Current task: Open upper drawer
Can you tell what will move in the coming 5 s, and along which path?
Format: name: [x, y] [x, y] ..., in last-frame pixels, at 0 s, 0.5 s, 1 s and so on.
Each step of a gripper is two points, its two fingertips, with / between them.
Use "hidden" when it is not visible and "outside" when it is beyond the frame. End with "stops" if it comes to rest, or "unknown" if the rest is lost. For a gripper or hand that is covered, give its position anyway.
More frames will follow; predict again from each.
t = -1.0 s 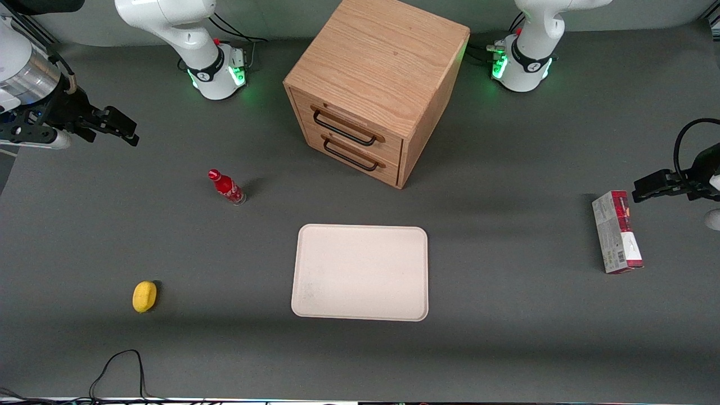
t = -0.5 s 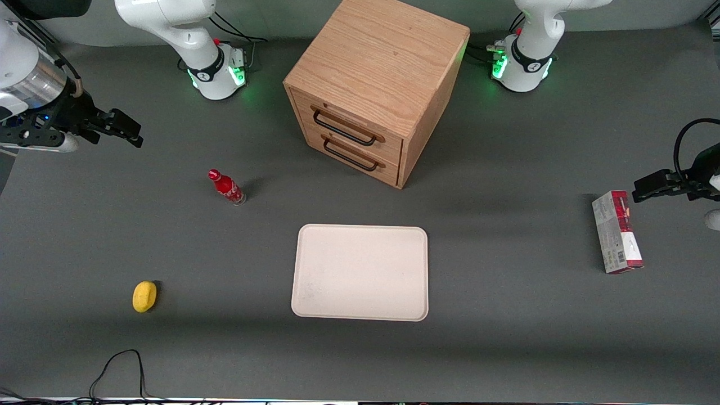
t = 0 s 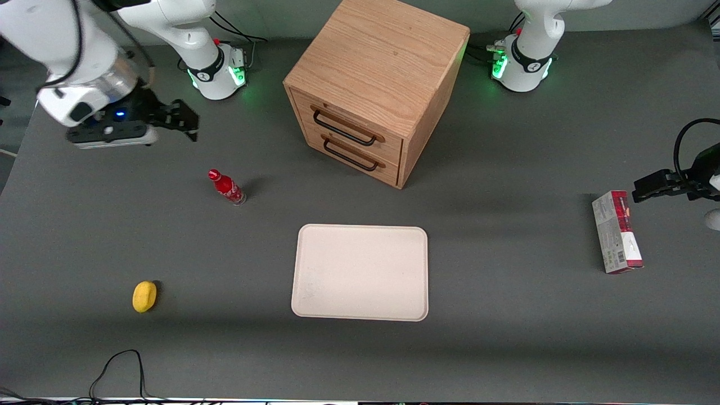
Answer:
wooden upper drawer with black handle: [369, 89] [369, 89] [369, 89] [369, 89] [365, 95] [361, 101] [357, 108] [343, 131] [329, 154] [322, 166] [322, 166]
left gripper: [195, 139]/[197, 130] [273, 103]/[269, 93] [321, 95]/[313, 89] [345, 121]/[334, 117] [343, 133]/[333, 129] [341, 144]/[333, 140] [338, 156]/[330, 152] [312, 177]/[304, 172] [286, 198]/[278, 192] [245, 207]/[240, 198] [167, 180]/[168, 170]

